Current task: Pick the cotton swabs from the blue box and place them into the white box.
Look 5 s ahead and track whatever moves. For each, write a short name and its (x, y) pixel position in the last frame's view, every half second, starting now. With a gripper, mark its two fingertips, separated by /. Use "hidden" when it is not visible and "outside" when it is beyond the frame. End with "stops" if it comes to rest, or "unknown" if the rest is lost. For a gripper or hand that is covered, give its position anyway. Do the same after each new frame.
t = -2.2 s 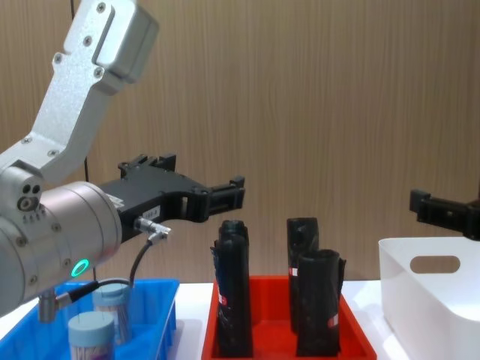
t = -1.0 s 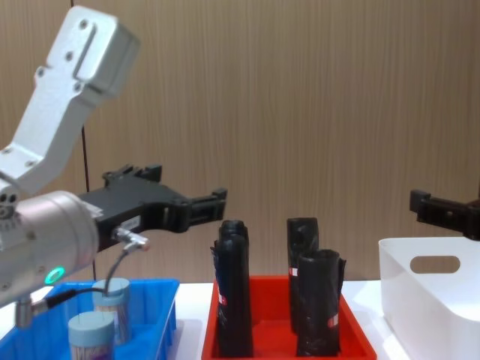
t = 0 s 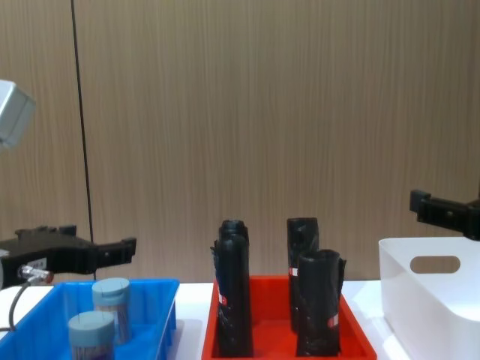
cotton swab jar with blue lid: (92, 349) (92, 349) (92, 349) (92, 349) (93, 349) (93, 349) (98, 327) (104, 299) (119, 270) (148, 240) (176, 216)
left gripper: (132, 247)/(72, 232) (121, 276)/(61, 263) (116, 299)/(56, 288) (119, 317)/(60, 307) (122, 329)/(65, 320) (119, 337)/(75, 329) (123, 317)/(80, 309) (129, 289)/(85, 282) (143, 260)/(98, 252) (169, 231)/(125, 219) (193, 206)/(149, 193)

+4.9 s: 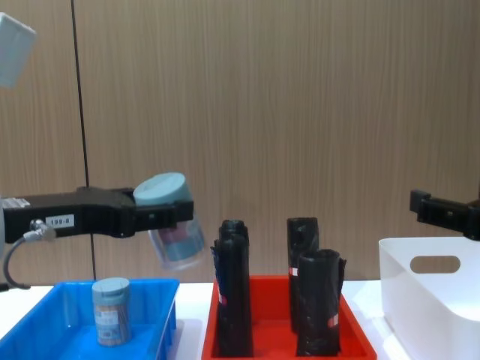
cotton swab jar with blue lid: (171, 220) (197, 200) (209, 207) (219, 213) (219, 214) stops
left gripper: (189, 211)/(145, 197) (207, 188)/(168, 178) (217, 195)/(181, 184) (225, 200)/(191, 189) (225, 201)/(191, 190) stops
right gripper: (415, 200)/(478, 189) (415, 200)/(478, 189) (414, 200)/(478, 189) (409, 203)/(474, 191) (386, 215)/(444, 198) (362, 228)/(413, 205) (336, 241)/(381, 214) (301, 256)/(342, 226) (270, 256)/(309, 223) (242, 256)/(282, 220) (217, 261)/(259, 221)

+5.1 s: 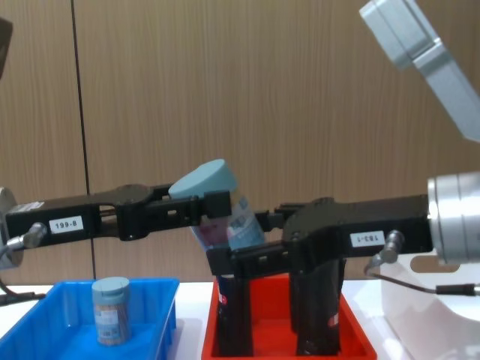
cotton swab jar with blue lid: (220, 217) (219, 217) (218, 214) (218, 208) (253, 197) (303, 186) (369, 186) (430, 196) (467, 250) (478, 305) (478, 310)
left gripper: (226, 203)/(192, 193) (226, 203)/(192, 193) (226, 204)/(196, 192) (226, 207)/(205, 190) (227, 207)/(207, 190) (227, 207)/(207, 190) (227, 207)/(207, 190) (227, 207)/(207, 190) (227, 207)/(207, 190) (227, 208)/(208, 190) (236, 213)/(212, 195)
right gripper: (212, 262)/(255, 222) (206, 254)/(241, 221) (203, 246)/(232, 217) (203, 240)/(231, 212) (239, 226)/(267, 201) (289, 214)/(317, 192) (353, 209)/(382, 194) (413, 215)/(444, 204) (450, 244)/(476, 234) (462, 261)/(478, 252) (457, 260)/(478, 251)

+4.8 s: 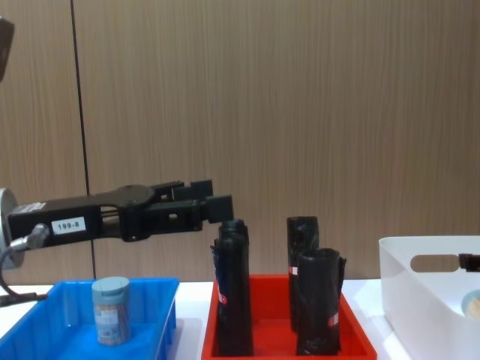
left gripper: (228, 209)/(209, 191) (247, 220)/(215, 200) (260, 226)/(218, 205) (264, 226)/(214, 203) (262, 219)/(205, 196) (253, 205)/(191, 181) (242, 188)/(175, 165) (240, 185)/(172, 162) stops
right gripper: (462, 261)/(478, 252) (450, 257)/(478, 247) (435, 247)/(478, 237) (422, 231)/(478, 218) (416, 207)/(478, 196) (415, 202)/(478, 190) (415, 200)/(478, 189) (413, 202)/(478, 191) (399, 216)/(463, 205) (377, 240)/(433, 230) (360, 257)/(413, 245)

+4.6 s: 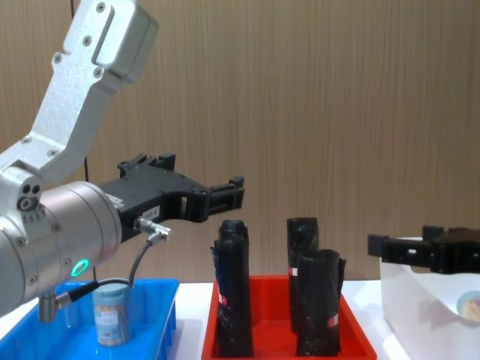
black trash bag roll: (319, 303) (319, 303) (319, 303) (319, 303) (317, 301) (319, 302) (319, 302) (319, 298) (325, 265) (365, 198) (429, 170)
right gripper: (373, 245)/(427, 235) (356, 260)/(409, 248) (340, 275)/(391, 260) (324, 286)/(374, 270) (309, 283)/(358, 267) (299, 276)/(346, 261) (293, 273)/(337, 259) (298, 262)/(330, 252) (311, 213)/(345, 207) (355, 147)/(388, 144) (419, 122)/(452, 119)

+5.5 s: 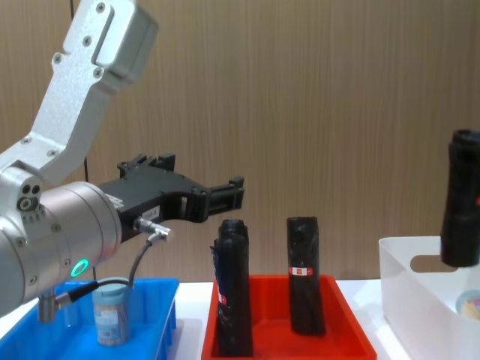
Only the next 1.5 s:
black trash bag roll: (466, 198) (475, 240) (478, 284) (478, 315)
right gripper: (453, 151)/(478, 148) (455, 189)/(478, 185) (446, 204)/(478, 201) (443, 203)/(478, 199)

